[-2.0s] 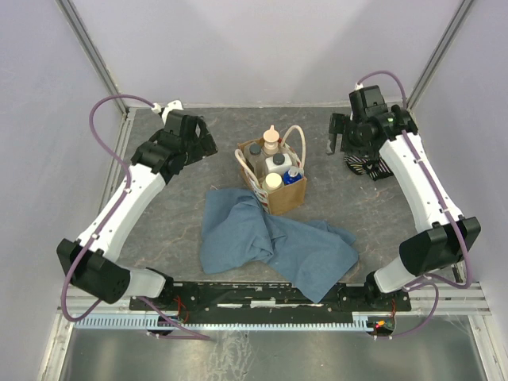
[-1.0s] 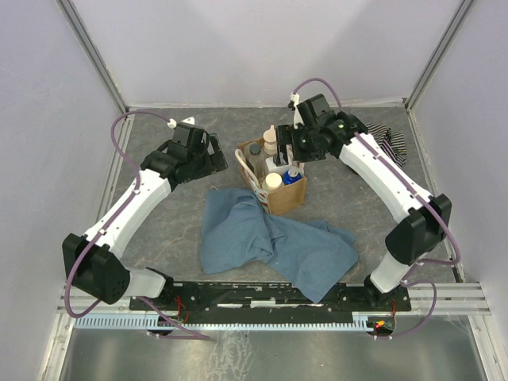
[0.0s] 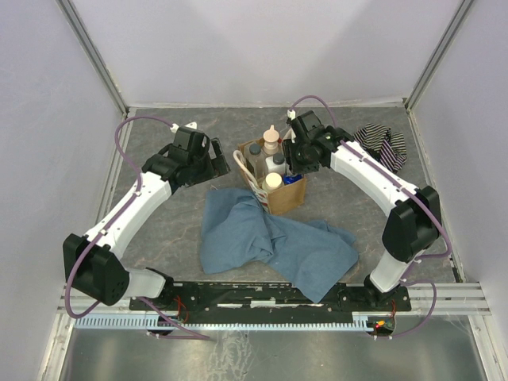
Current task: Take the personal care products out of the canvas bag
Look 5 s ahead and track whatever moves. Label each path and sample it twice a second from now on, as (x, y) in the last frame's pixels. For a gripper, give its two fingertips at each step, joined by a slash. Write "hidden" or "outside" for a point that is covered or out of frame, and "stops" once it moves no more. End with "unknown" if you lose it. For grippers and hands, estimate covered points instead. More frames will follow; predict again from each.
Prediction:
orange bottle with blue cap: (291, 184) (292, 183) (293, 183) (293, 181) (299, 157) (335, 135) (345, 179) (343, 173) stops
robot's left gripper: (204, 178)/(228, 169) (206, 173)/(229, 164) (209, 157)/(231, 146) (227, 163)/(240, 156) (236, 162)/(236, 162) (236, 163)/(236, 163) (234, 169)/(237, 167) (234, 170)/(237, 168) stops
robot's right gripper: (288, 174)/(300, 172) (291, 171)/(299, 169) (291, 169)/(299, 168) (291, 168)/(299, 167) (302, 127)/(311, 126) (350, 115)/(361, 115) (346, 162)/(354, 163) (332, 149)/(358, 153) (267, 160)/(291, 153) (266, 191)/(286, 184) (271, 188)/(283, 183)

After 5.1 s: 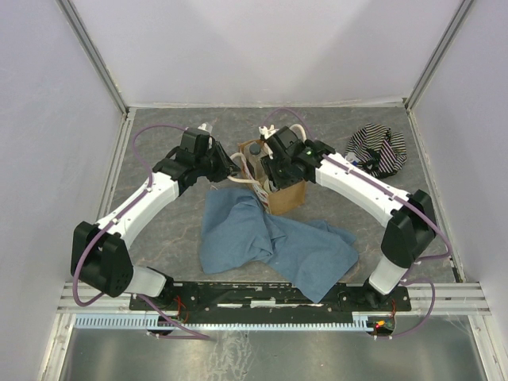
green bottle with cream cap: (274, 192) (274, 192) (274, 192) (274, 192) (274, 192) (277, 184) (296, 164) (329, 166) (346, 193) stops
robot's left gripper: (237, 172)/(240, 170) (236, 176)/(239, 175) (236, 178)/(239, 176) (236, 178)/(239, 176) (235, 180)/(239, 178) (235, 180)/(239, 178) (235, 180)/(238, 178) (234, 183)/(237, 181) stops
robot's right gripper: (272, 187)/(284, 183) (281, 134)/(293, 130) (287, 146)/(301, 141) (269, 181)/(283, 177) (266, 184)/(280, 180) (270, 183)/(284, 178) (296, 134)/(312, 130) (334, 149)/(351, 147) (344, 177)/(359, 178) (343, 167)/(367, 171) (292, 141)/(315, 137)

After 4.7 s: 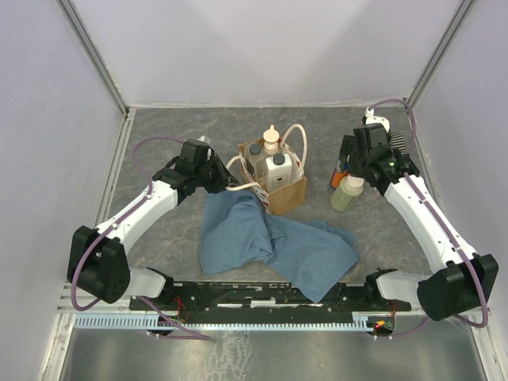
white bottle with dark cap: (278, 175) (278, 175) (278, 175) (278, 175) (281, 172) (280, 148) (313, 122) (335, 117) (328, 140) (327, 148) (326, 151)
robot's right gripper: (341, 165)/(365, 169) (272, 149)/(294, 142) (265, 162)/(288, 153) (267, 167)/(289, 157) (268, 169)/(289, 161) (265, 147)/(288, 139) (296, 100)/(323, 92) (325, 98)/(351, 96) (319, 130)/(341, 128) (318, 140)/(340, 139) (292, 115)/(320, 108)

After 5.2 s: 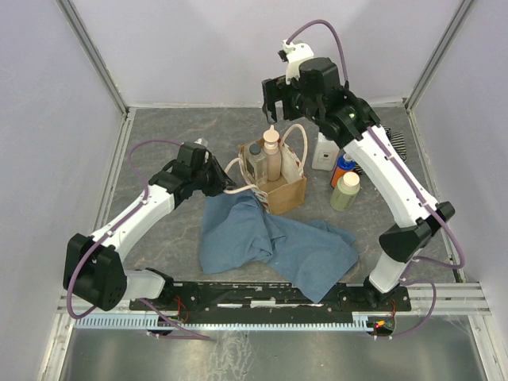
beige pump bottle: (271, 156) (271, 156) (271, 156) (271, 156) (274, 156) (280, 140) (334, 119) (336, 135) (329, 156) (327, 167) (326, 171)
robot's right gripper: (266, 108)/(294, 97) (256, 135)/(280, 125) (257, 139)/(279, 130) (263, 139)/(277, 134) (265, 139)/(279, 135) (277, 111)/(292, 107) (325, 71)/(345, 67) (330, 102)/(349, 99) (326, 128)/(343, 127) (325, 141)/(341, 140) (305, 130)/(327, 128)

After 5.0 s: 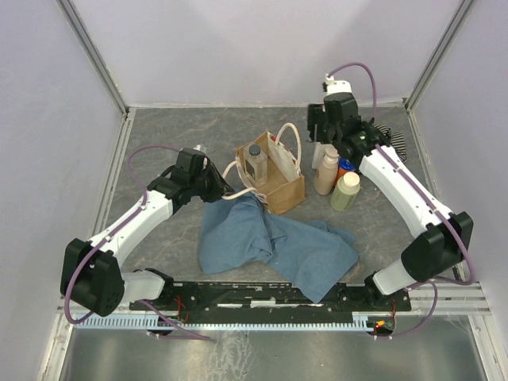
clear bottle with dark cap: (256, 164) (256, 164) (256, 164) (256, 166) (255, 171) (238, 153) (265, 134) (300, 125) (306, 143) (306, 158) (306, 158)
brown canvas bag: (271, 175) (271, 175) (270, 175) (269, 175) (258, 184) (252, 180) stops
blue cloth: (272, 242) (272, 242) (272, 242) (272, 242) (266, 247) stops
robot's left gripper: (231, 193)/(234, 191) (230, 193)/(233, 191) (228, 193)/(231, 191) (225, 191)/(228, 189) (216, 183)/(220, 181) (216, 186)/(221, 184) (219, 187)/(223, 185) (219, 188)/(223, 186) (219, 191)/(224, 188) (219, 192)/(225, 189) (216, 190)/(228, 183)
robot's right gripper: (308, 131)/(330, 129) (250, 139)/(269, 130) (244, 159)/(261, 149) (248, 164)/(259, 156) (247, 166)/(258, 159) (234, 139)/(246, 132) (272, 87)/(289, 81) (302, 110)/(317, 107) (299, 135)/(312, 132) (295, 145)/(313, 142) (292, 124)/(314, 120)

